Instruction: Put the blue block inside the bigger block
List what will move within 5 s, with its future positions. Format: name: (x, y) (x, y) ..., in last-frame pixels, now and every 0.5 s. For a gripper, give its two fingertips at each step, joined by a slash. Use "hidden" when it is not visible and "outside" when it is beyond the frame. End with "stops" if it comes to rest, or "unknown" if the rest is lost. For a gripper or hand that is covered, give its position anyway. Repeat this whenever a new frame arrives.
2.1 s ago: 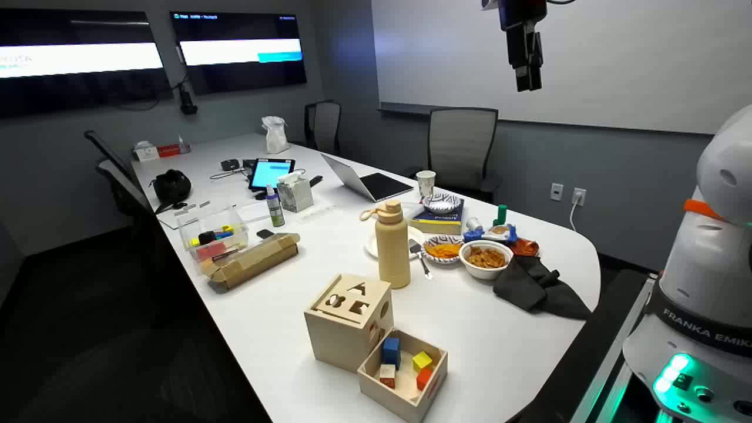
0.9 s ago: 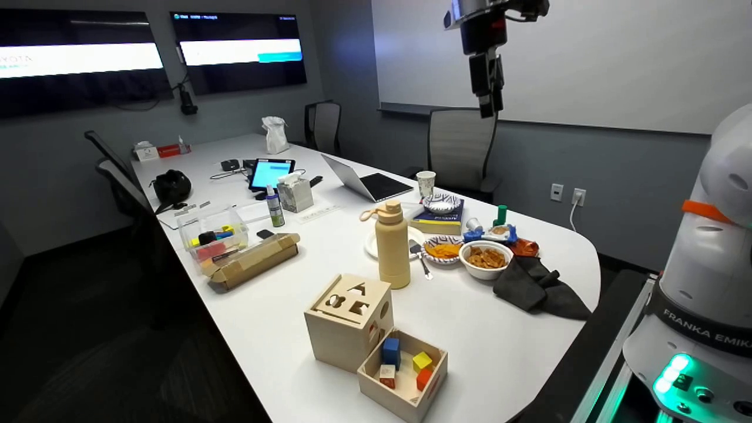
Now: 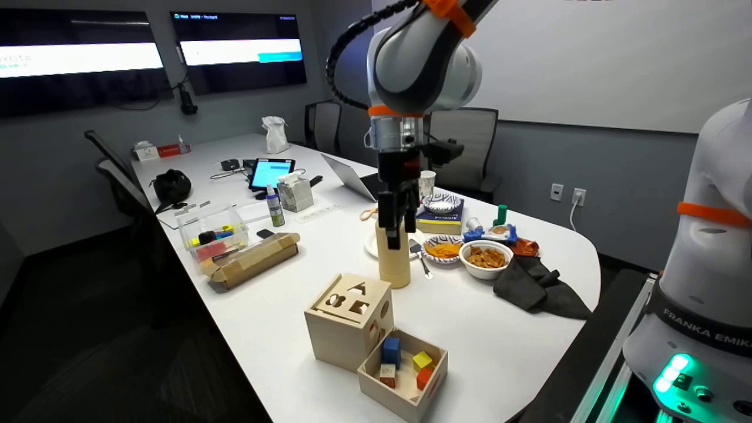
gripper: (411, 231)/(397, 247) (405, 282)/(386, 301) (411, 306)/(394, 328) (415, 312)/(400, 336) (413, 315)/(401, 340) (409, 331)/(399, 359) (398, 342)/(390, 374) (396, 341)/(388, 375) (398, 346)/(392, 382) (398, 336)/(390, 373) (395, 326)/(387, 361)

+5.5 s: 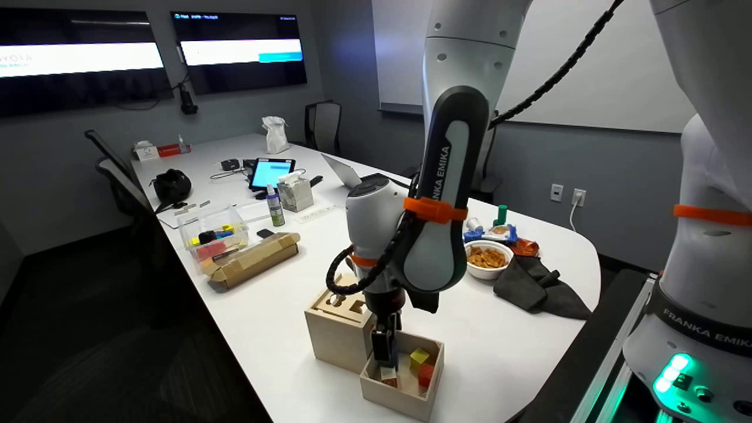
blue block: (389, 356) (389, 356) (389, 356) (389, 356) (389, 356) (395, 353) (403, 348) (387, 305) (375, 289) (365, 293) (356, 296)
gripper: (395, 330)/(389, 364) (396, 334)/(390, 368) (394, 335)/(387, 369) (393, 346)/(390, 366) (393, 350)/(390, 362) (407, 355)/(406, 368) (412, 343)/(410, 357) (393, 289)/(389, 301) (381, 276)/(377, 286) (369, 282)/(364, 292) (361, 286)/(355, 295)

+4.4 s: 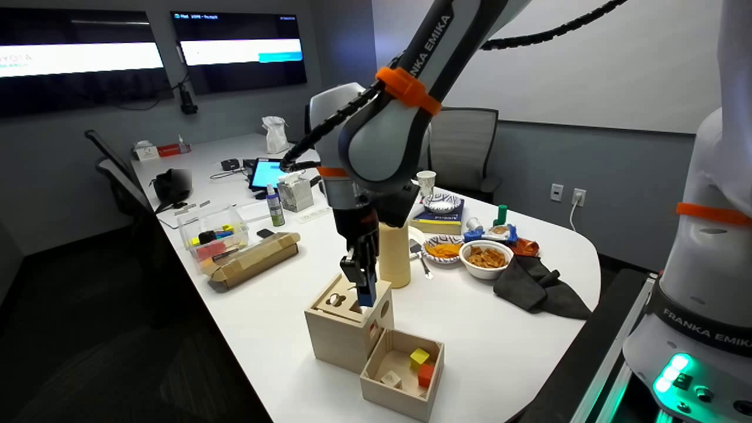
gripper: (372, 281)/(367, 291) (361, 285)/(356, 294) (359, 287)/(353, 296) (364, 286)/(357, 295) (362, 286)/(356, 295) (361, 288)/(354, 297) (361, 288)/(353, 297) (361, 288)/(353, 298) (363, 290)/(355, 299) (376, 301)/(369, 311) (381, 296)/(366, 316)

